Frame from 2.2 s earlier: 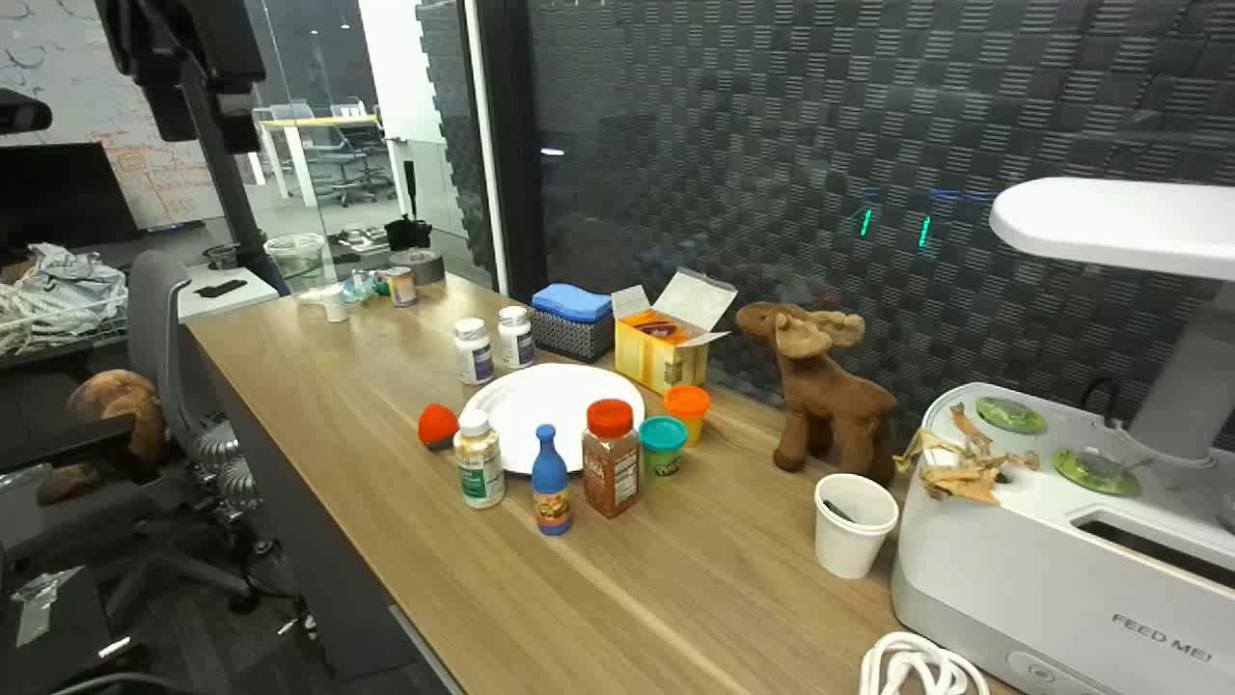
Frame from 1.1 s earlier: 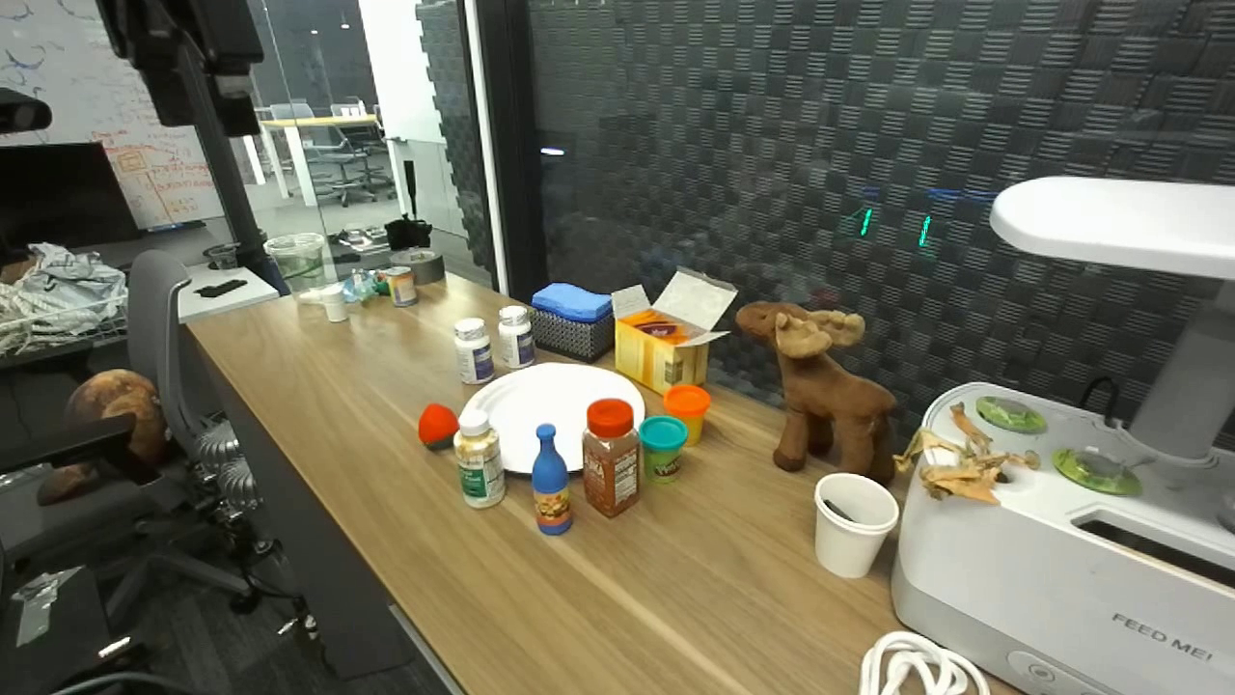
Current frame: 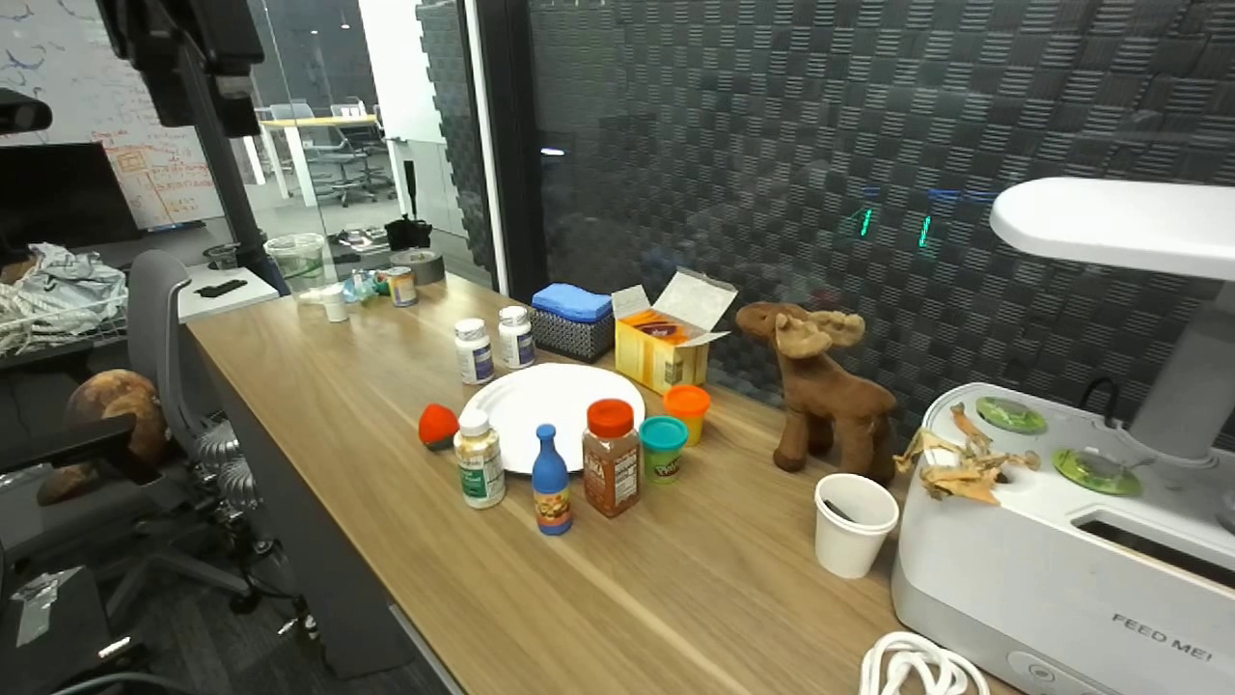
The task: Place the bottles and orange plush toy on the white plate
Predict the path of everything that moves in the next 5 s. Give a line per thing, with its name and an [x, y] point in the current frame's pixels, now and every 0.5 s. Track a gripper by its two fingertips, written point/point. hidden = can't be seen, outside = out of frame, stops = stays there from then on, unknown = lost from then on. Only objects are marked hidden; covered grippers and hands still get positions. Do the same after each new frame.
white pill bottle with purple label: [515, 336] [515, 336] [515, 336] [515, 336] [515, 336] [515, 336] [515, 336] [516, 336] [511, 319] [519, 296] [536, 305]
gripper: [244, 132]/[185, 125] [263, 151]/[204, 143] [388, 218]/[344, 215] [460, 247]/[426, 245] [489, 274]/[455, 266] [509, 302]/[476, 292] [517, 314]/[485, 301] [520, 327]/[498, 317] [510, 316]/[494, 310] [515, 263]/[499, 260] [537, 310]/[522, 305]

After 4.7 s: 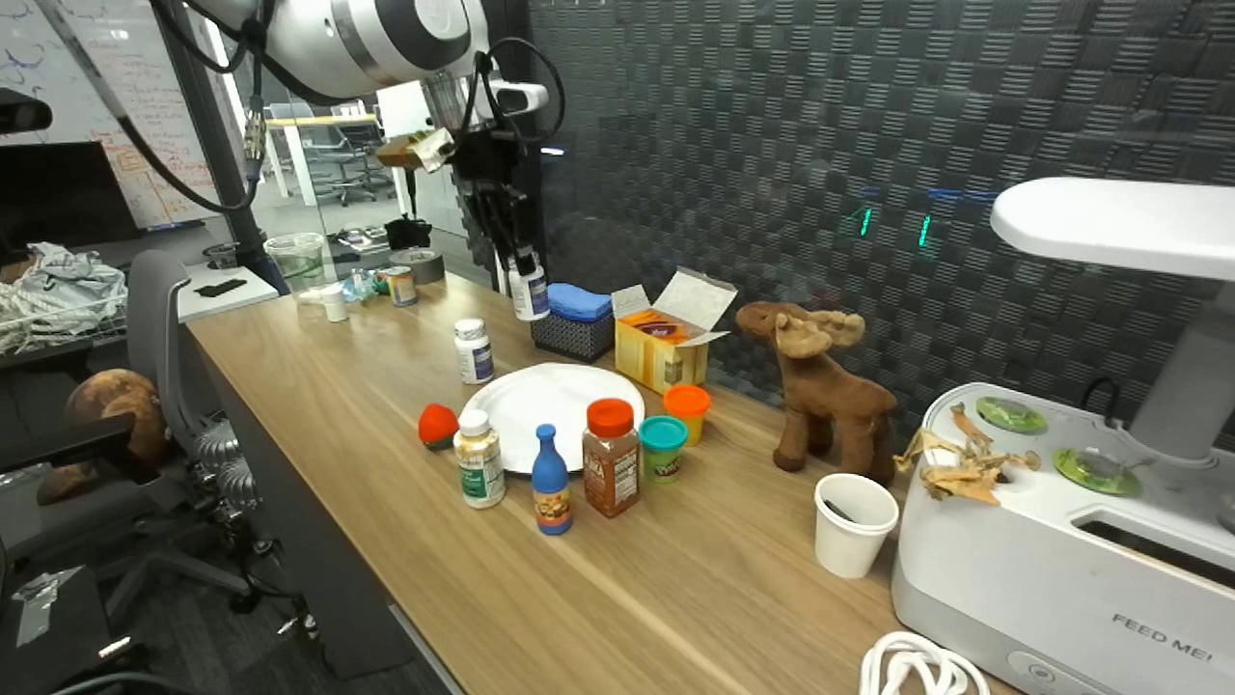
white pill bottle with purple label: [529, 288] [542, 319] [555, 351] [564, 372] stops
gripper: [528, 272]/[512, 267] [541, 340]/[528, 333] [554, 359]/[543, 349] [562, 363]/[553, 351] [565, 360]/[556, 348] [548, 343]/[529, 321] [563, 324]/[540, 302] [566, 332]/[535, 311] [550, 328]/[515, 307] [563, 387]/[533, 355] [557, 430]/[539, 389]

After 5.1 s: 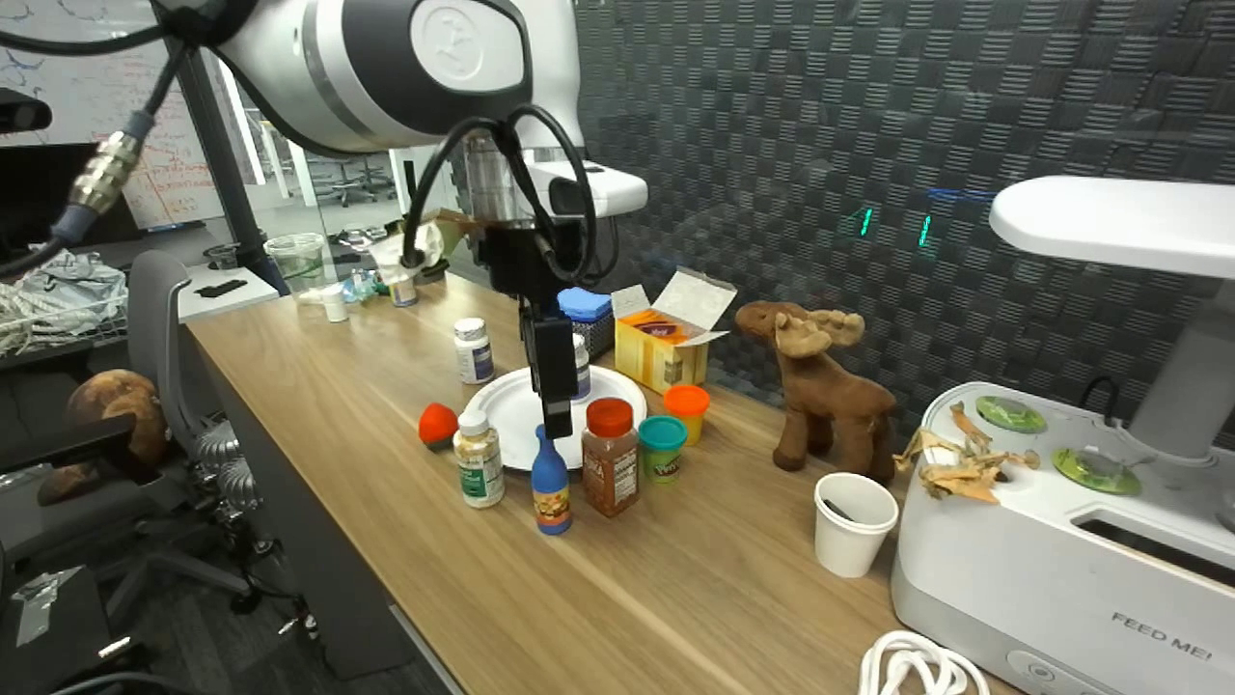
spice jar with red lid: [610, 458] [610, 458] [610, 458] [610, 458] [597, 406] [584, 351] [582, 362] [591, 373] stops
gripper: [559, 435]/[544, 393] [585, 445]/[575, 398] [603, 436]/[595, 406] [605, 434]/[598, 410] [602, 353]/[594, 339] [582, 298]/[572, 289] [575, 340]/[563, 328] [592, 347]/[579, 335] [595, 351]/[582, 336] [606, 352]/[582, 325] [657, 350]/[627, 322]

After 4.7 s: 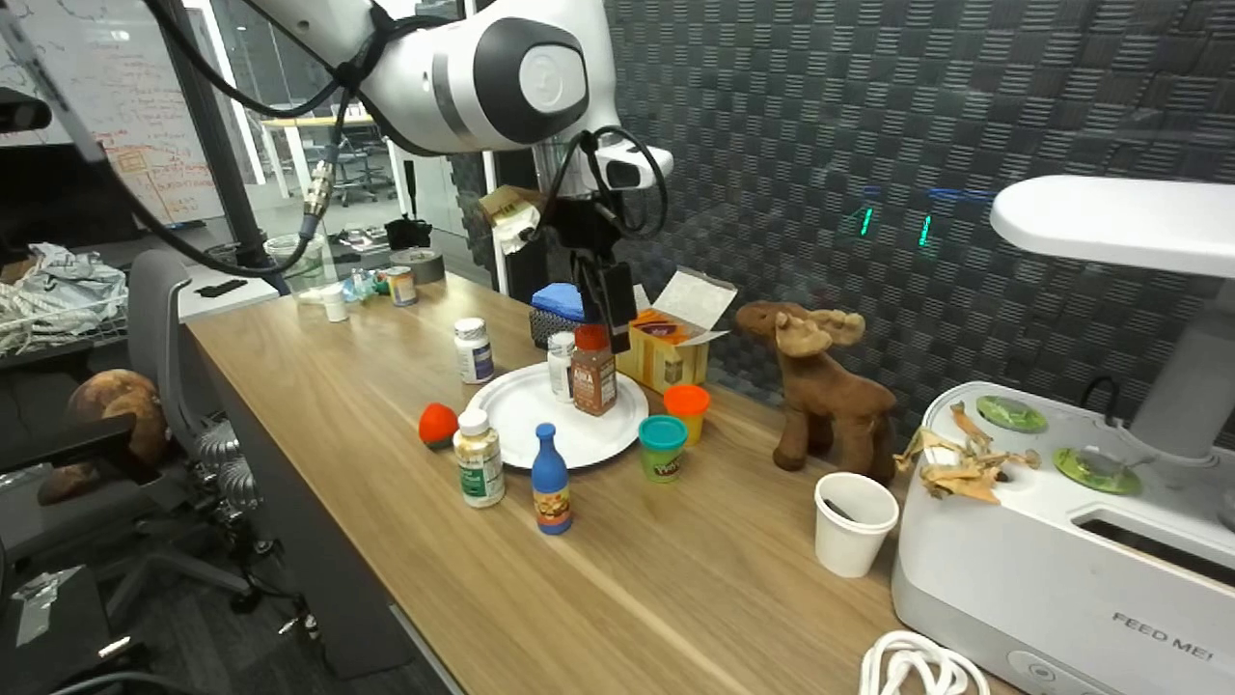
yellow tub with orange lid: [685, 415] [685, 415] [685, 415] [685, 415] [684, 415] [670, 383] [648, 328] [615, 304] [557, 332] [507, 356] [497, 363]
gripper: [620, 351]/[595, 323] [676, 351]/[644, 322] [689, 382]/[651, 352] [690, 407]/[647, 376] [710, 426]/[667, 396] [714, 396]/[687, 381] [694, 316]/[666, 307] [635, 289]/[606, 283] [586, 328]/[558, 318] [514, 358]/[489, 347] [516, 359]/[496, 345]

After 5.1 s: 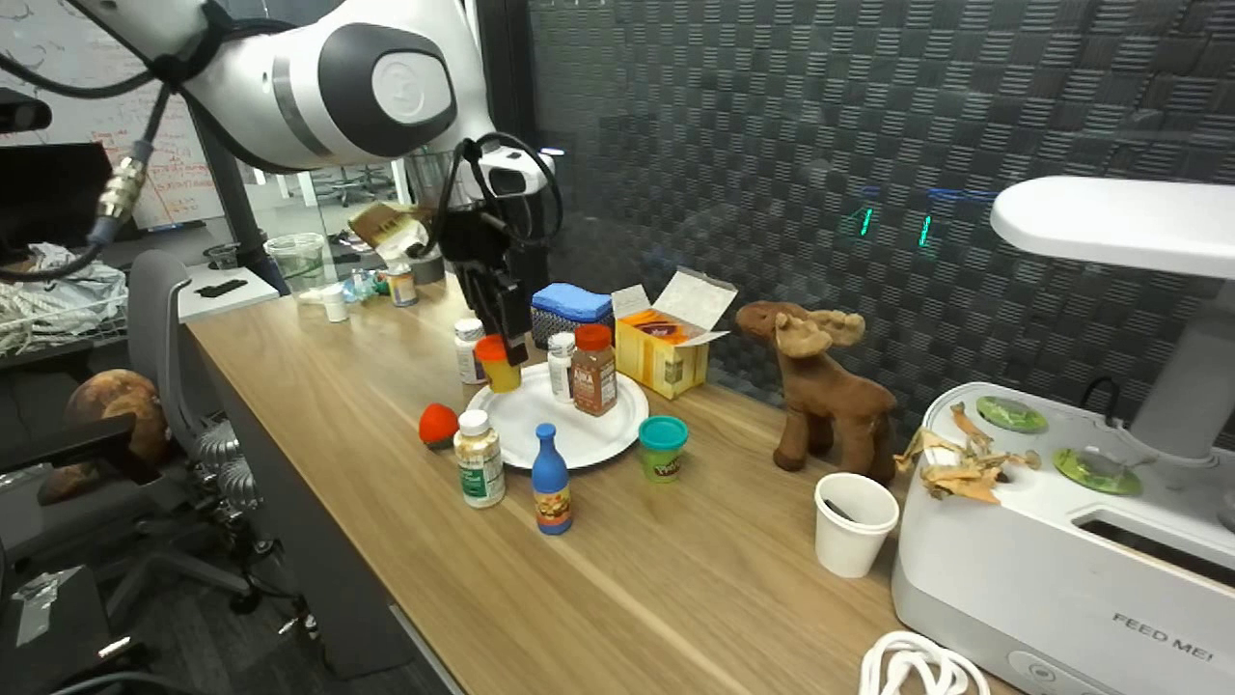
yellow tub with orange lid: [500, 363] [512, 385] [521, 398] [525, 388] stops
gripper: [518, 361]/[499, 346] [530, 386]/[513, 371] [538, 397]/[522, 382] [541, 387]/[527, 373] [542, 384]/[528, 369] [542, 371]/[518, 347] [514, 308]/[491, 287] [465, 308]/[441, 290] [462, 329]/[430, 313] [466, 330]/[429, 315] [474, 333]/[447, 324]

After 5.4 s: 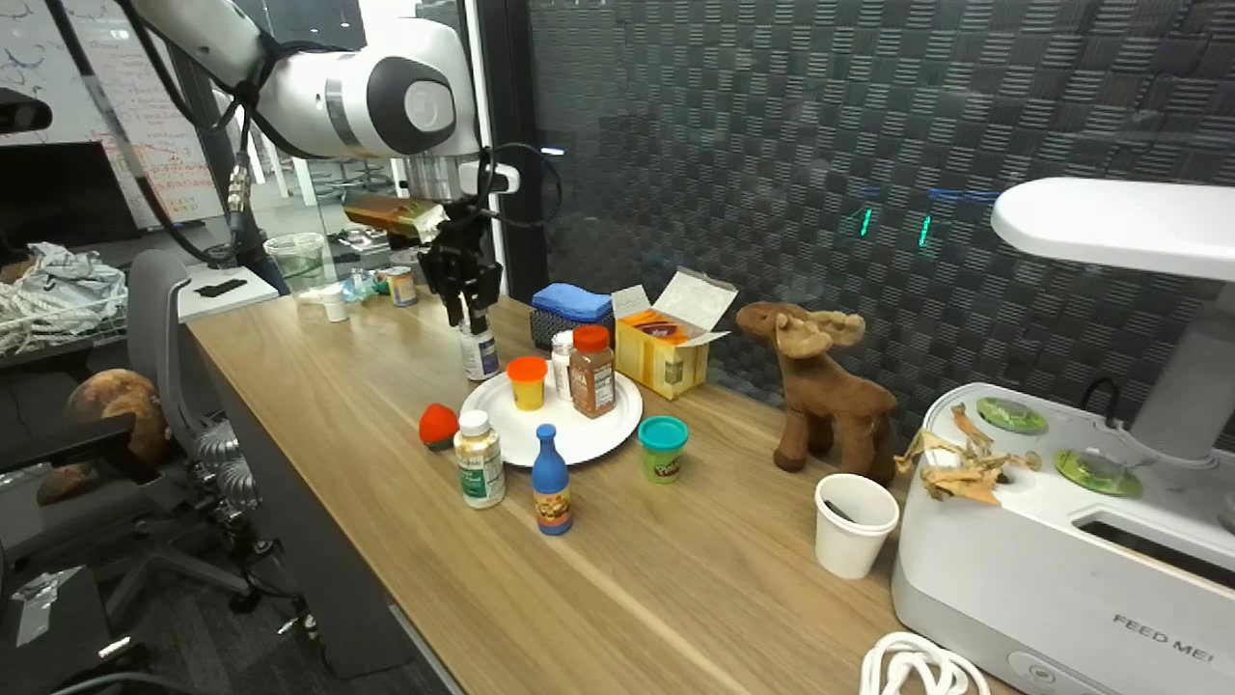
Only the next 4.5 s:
white pill bottle with purple label: [477, 349] [491, 314] [508, 298] [522, 339] [529, 375] [531, 395] stops
gripper: [479, 331]/[459, 325] [494, 298]/[475, 292] [505, 267]/[488, 258] [517, 325]/[504, 311] [520, 362]/[512, 344] [520, 388]/[513, 369] [525, 382]/[519, 362] [521, 375]/[515, 356] [515, 377]/[505, 346] [504, 335]/[488, 299]

